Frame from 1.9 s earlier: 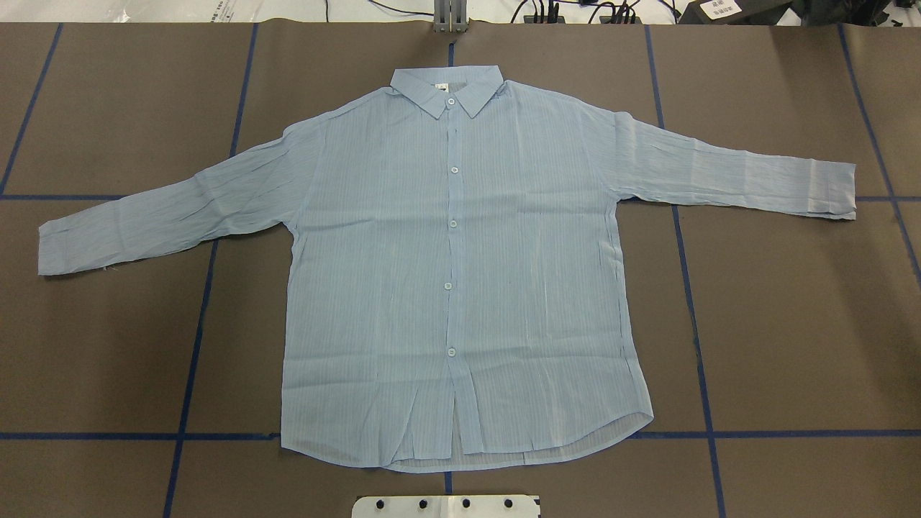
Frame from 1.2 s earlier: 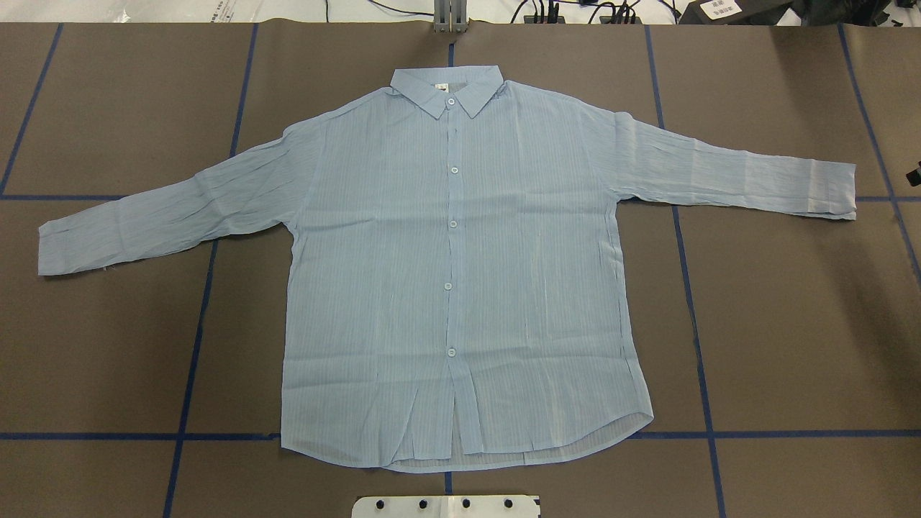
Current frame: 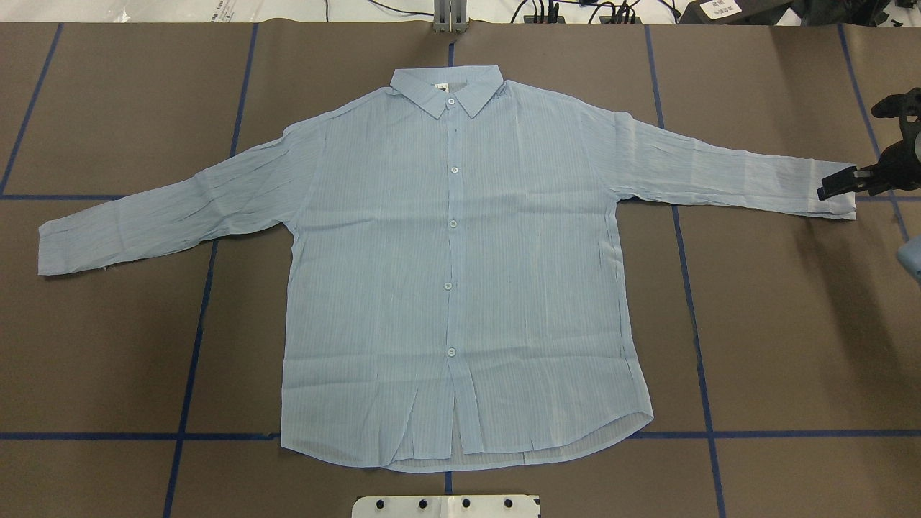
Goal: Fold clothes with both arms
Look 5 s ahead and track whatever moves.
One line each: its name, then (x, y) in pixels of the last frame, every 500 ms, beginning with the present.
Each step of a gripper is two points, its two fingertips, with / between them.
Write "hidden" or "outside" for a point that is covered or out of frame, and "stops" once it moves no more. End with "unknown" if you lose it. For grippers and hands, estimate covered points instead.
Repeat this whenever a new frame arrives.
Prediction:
robot's right gripper: (822, 194)/(869, 190) (826, 193)/(874, 186) (828, 201)/(873, 193) (827, 205)/(865, 199) (831, 204)/(860, 199) (833, 193)/(862, 189) (837, 197)/(866, 193) (842, 202)/(868, 199) (845, 204)/(866, 202) (845, 204)/(865, 203) (847, 201)/(852, 201)

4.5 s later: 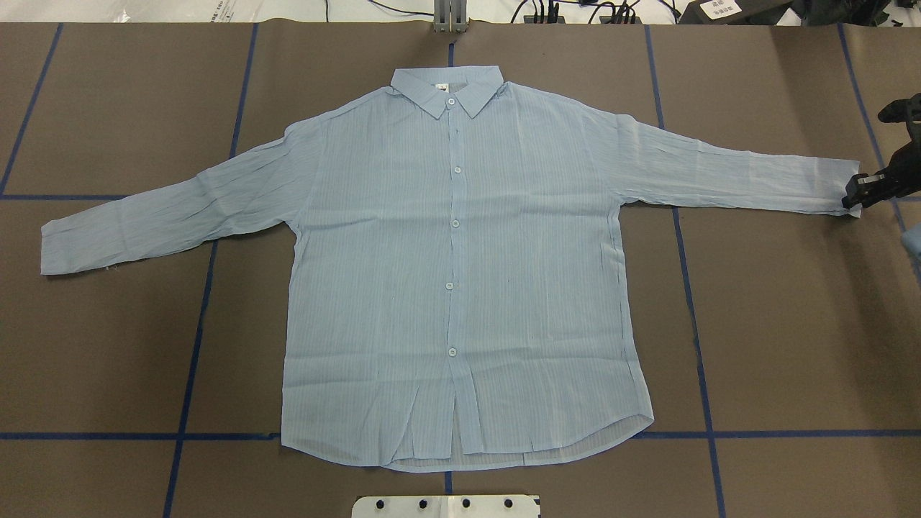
light blue shirt: (456, 263) (458, 263) (457, 263) (451, 264) (442, 265) (433, 268) stops
robot's right gripper: (845, 204)/(864, 203) (847, 201)/(851, 200) (848, 177)/(850, 177) (809, 118)/(810, 118) (664, 73)/(665, 73) (507, 68)/(508, 69) (428, 87)/(430, 88) (395, 113)/(397, 113) (355, 144)/(365, 143) (321, 149)/(369, 144) (374, 134)/(430, 130)

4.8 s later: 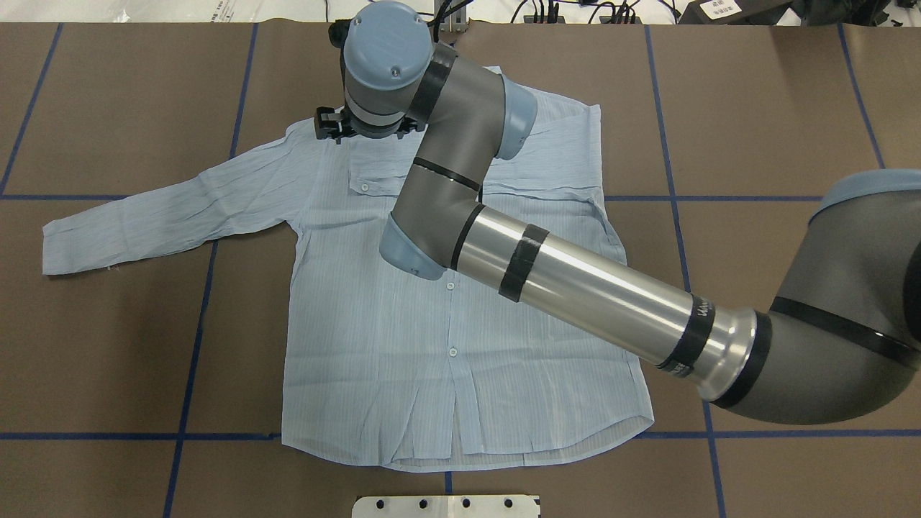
robot's left gripper: outside outside outside/(32, 205) (7, 237)/(52, 228) (18, 251)/(55, 245) (23, 258)/(60, 252) (29, 261)/(62, 256) (35, 264)/(65, 260) (40, 264)/(63, 261) (48, 262)/(52, 262) (57, 249)/(58, 249)
robot's right gripper: (341, 139)/(397, 134) (446, 122)/(503, 121) (543, 132)/(601, 127) (558, 135)/(616, 130) stops

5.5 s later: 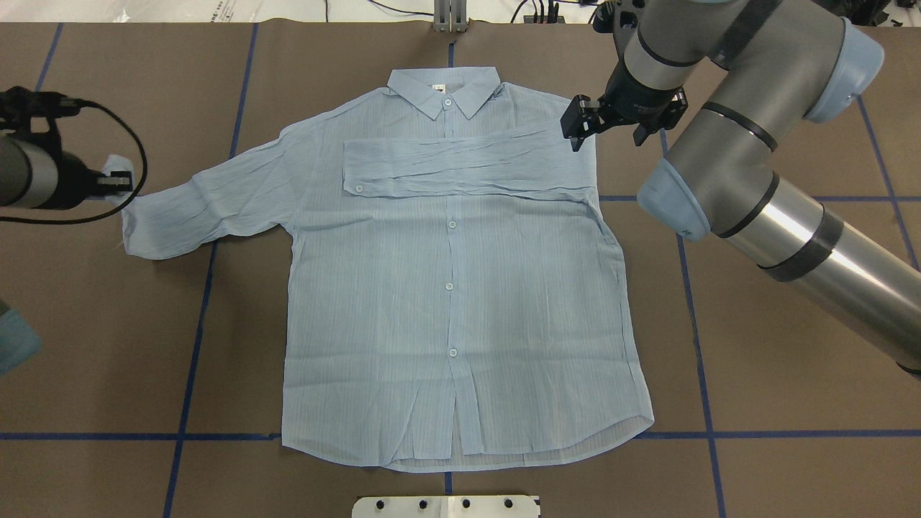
light blue shirt: (437, 270) (449, 274) (457, 276) stops
robot's left gripper: (119, 189)/(120, 189) (270, 119)/(271, 118) (438, 92)/(439, 92) (480, 126)/(481, 126) (498, 155)/(498, 154) (542, 182)/(561, 171) (497, 194)/(544, 169) (402, 205)/(451, 186) (303, 231)/(356, 220) (251, 249)/(306, 240) (249, 249)/(304, 240)
robot's right gripper: (576, 147)/(633, 141) (609, 155)/(665, 148) (621, 157)/(678, 149) (625, 158)/(682, 150) (626, 159)/(682, 151) (640, 160)/(697, 152) (672, 175)/(729, 167) (653, 207)/(711, 201) (616, 274)/(672, 271) (617, 344)/(673, 342) (625, 399)/(678, 395)

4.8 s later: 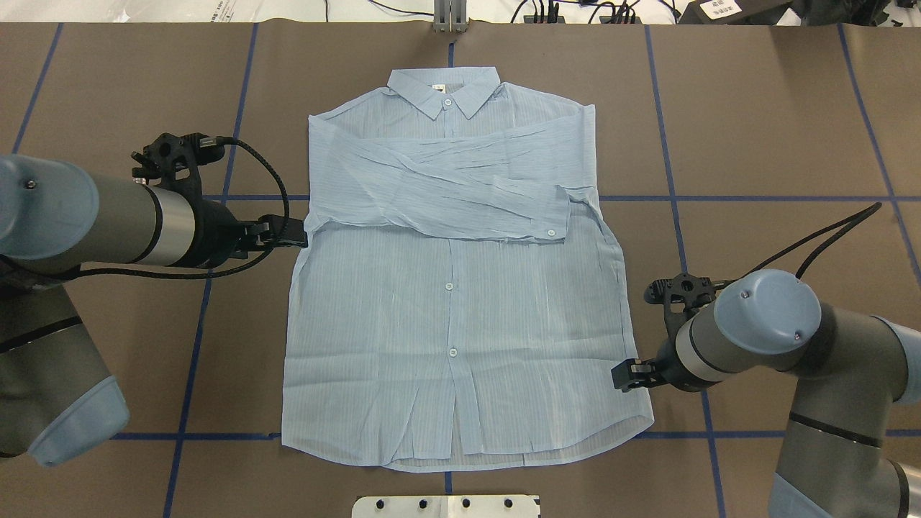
robot's left gripper: (249, 250)/(304, 240) (249, 250)/(303, 240) (250, 249)/(305, 240) (250, 249)/(305, 240) (250, 250)/(305, 240) (251, 250)/(305, 241) (250, 250)/(305, 241) (249, 250)/(304, 241) (249, 249)/(303, 240) (245, 251)/(299, 242) (219, 301)/(274, 286)
robot's right gripper: (624, 385)/(680, 381) (622, 415)/(674, 410) (625, 422)/(670, 418) (631, 423)/(662, 420) (629, 422)/(661, 419) (631, 417)/(663, 414) (634, 412)/(665, 410) (636, 412)/(661, 410) (644, 412)/(652, 411) (646, 410)/(646, 410) (643, 398)/(643, 398)

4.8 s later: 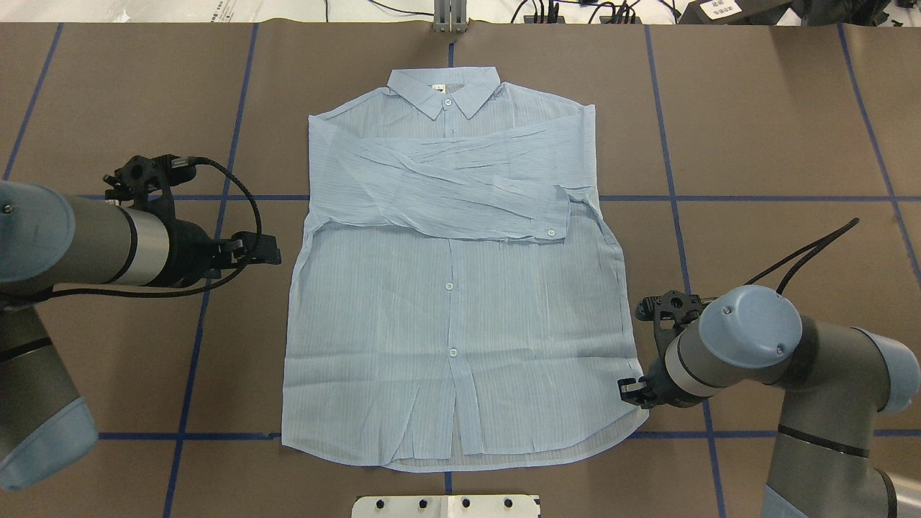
robot's left gripper: (224, 270)/(279, 258) (240, 378)/(294, 360) (273, 428)/(324, 411) (280, 427)/(326, 411) (275, 424)/(318, 410) (273, 425)/(310, 413) (277, 425)/(306, 415) (284, 422)/(302, 416) (294, 418)/(294, 418) (292, 410)/(292, 410) (284, 388)/(284, 388)
robot's right gripper: (644, 403)/(644, 403) (640, 391)/(640, 391) (632, 384)/(632, 384) (628, 378)/(628, 378) (628, 376)/(628, 376) (630, 374)/(630, 374) (630, 373)/(630, 373) (630, 373)/(630, 373) (631, 372)/(631, 372) (628, 354)/(628, 354) (627, 337)/(627, 337)

